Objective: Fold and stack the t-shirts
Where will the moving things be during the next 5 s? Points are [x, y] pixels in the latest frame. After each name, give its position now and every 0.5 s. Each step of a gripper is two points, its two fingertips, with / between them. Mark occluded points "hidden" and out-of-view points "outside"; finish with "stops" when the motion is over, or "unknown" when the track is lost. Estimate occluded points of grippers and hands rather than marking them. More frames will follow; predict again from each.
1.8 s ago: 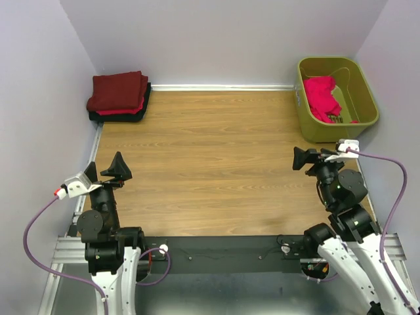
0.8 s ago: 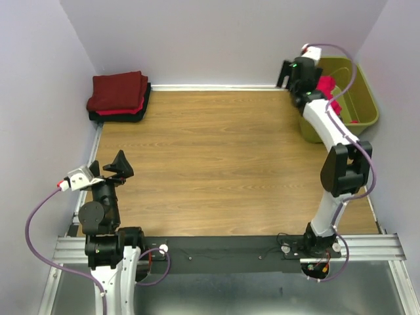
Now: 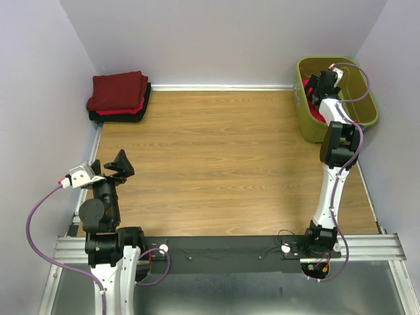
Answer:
bright pink t-shirt: [322, 98] [321, 99] [327, 90] [328, 74] [281, 98] [224, 142] [207, 163] stops
robot's left gripper: [98, 158]/[121, 149] [99, 158]/[121, 149] [100, 157]/[122, 149] [101, 157]/[123, 149] [99, 157]/[122, 149] [109, 153]/[130, 145] [154, 156]/[171, 151] [183, 175]/[200, 170] [211, 175]/[229, 177] [214, 182]/[223, 186] [211, 183]/[220, 187]
robot's right gripper: [306, 94]/[321, 102] [312, 99]/[312, 99] [329, 70]/[329, 70] [346, 34]/[346, 34] [307, 22]/[307, 22] [211, 124]/[225, 120] [242, 160]/[255, 158] [248, 172]/[262, 170] [254, 174]/[268, 172] [256, 174]/[270, 172] [254, 172]/[268, 170]

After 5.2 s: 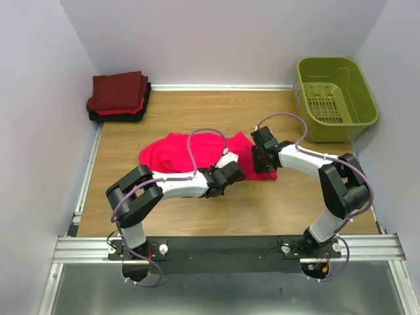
bright pink t-shirt: [204, 161] [211, 158] [207, 131] [200, 124] [187, 107] [174, 146] [210, 182] [214, 183] stops
robot's left gripper: [213, 184]/[215, 185] [185, 162]/[185, 162] [143, 122]/[143, 122] [125, 92]/[125, 92] [86, 74]/[86, 74] [59, 86]/[59, 86] [143, 119]/[157, 117] [144, 128]/[157, 124] [148, 156]/[160, 151] [151, 165]/[163, 161] [158, 165]/[161, 164]
robot's right gripper: [257, 170]/[264, 169] [280, 150]/[280, 150] [295, 109]/[295, 109] [293, 89]/[293, 89] [297, 91]/[297, 91] [305, 108]/[305, 108] [272, 131]/[284, 133] [265, 144]/[281, 146] [265, 160]/[281, 162] [265, 162]/[283, 164] [265, 162]/[284, 164]

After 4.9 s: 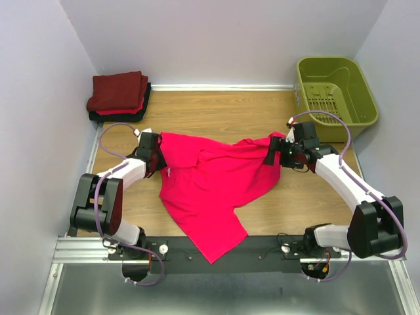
bright pink t-shirt: [214, 183] [214, 183] [214, 183] [213, 182] [214, 176] [215, 172] [216, 174] stops
robot's left gripper: [157, 165]/[163, 163] [159, 163]/[159, 163] [156, 154]/[156, 154] [145, 144]/[145, 144] [130, 137]/[130, 137] [117, 128]/[117, 128] [122, 137]/[122, 137] [129, 135]/[129, 135] [134, 148]/[134, 148] stops
robot's right gripper: [265, 162]/[284, 164] [265, 162]/[284, 165] [271, 158]/[290, 162] [269, 149]/[285, 152] [285, 129]/[285, 129] [305, 110]/[305, 110] [288, 116]/[288, 116] [271, 131]/[283, 133] [266, 139]/[274, 141] stops

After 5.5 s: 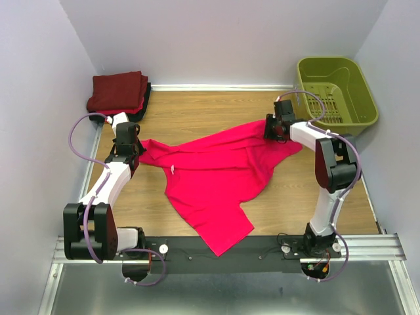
bright pink t-shirt: [217, 177] [217, 177] [217, 177] [217, 177] [217, 177] [217, 177] [217, 177] [217, 177] [217, 176] [213, 159] [219, 95]
robot's left gripper: [135, 146]/[135, 146] [135, 146]/[135, 146] [135, 146]/[135, 146] [135, 146]/[135, 146] [135, 146]/[135, 146] [135, 146]/[135, 146] [135, 146]/[135, 146] [135, 146]/[135, 146] [134, 141]/[134, 141] [120, 101]/[120, 101] [57, 41]/[57, 41]
robot's right gripper: [265, 137]/[273, 138] [265, 126]/[273, 127] [271, 130]/[279, 131] [270, 139]/[276, 140] [268, 139]/[273, 141] [268, 139]/[272, 141] [268, 138]/[271, 139] [269, 139]/[272, 140] [273, 134]/[273, 134] [289, 91]/[289, 91] [345, 38]/[345, 38]

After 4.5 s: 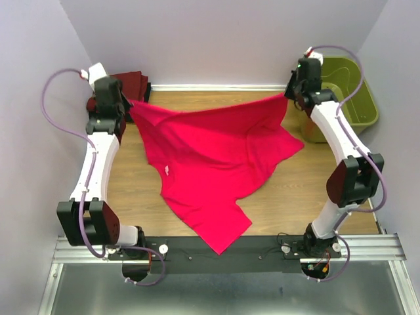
bright pink t-shirt: [213, 159] [219, 95] [199, 132] [201, 178] [210, 192] [214, 181] [214, 177] [214, 178] [213, 182] stops
robot's left gripper: [120, 100]/[120, 100] [57, 41]/[57, 41] outside [84, 69]/[84, 69] [141, 122]/[141, 122] [141, 103]/[141, 103] [144, 102]/[144, 102] [140, 112]/[140, 112] [140, 129]/[140, 129] [144, 149]/[144, 149] [145, 152]/[145, 152]
robot's right gripper: [289, 91]/[289, 91] [345, 37]/[345, 37] [403, 66]/[403, 66] [317, 93]/[317, 93] [283, 133]/[283, 133] [284, 119]/[284, 119] [285, 117]/[285, 117] [289, 114]/[289, 114] [290, 128]/[290, 128] [290, 143]/[290, 143] [285, 149]/[294, 150]

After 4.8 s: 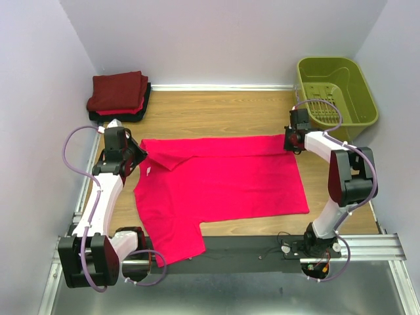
robot's left gripper: [146, 152]/[146, 152] [146, 154]/[146, 154] [149, 168]/[149, 168] [153, 175]/[153, 175] [139, 170]/[152, 161] [134, 162]/[148, 155] stops
robot's right gripper: [289, 149]/[289, 149] [281, 143]/[294, 145] [266, 141]/[279, 143] [230, 153]/[242, 150] [189, 171]/[194, 167] [175, 173]/[179, 170] [171, 172]/[175, 168] [171, 174]/[175, 170] [171, 175]/[175, 170] [173, 176]/[176, 170] [175, 173]/[175, 172]

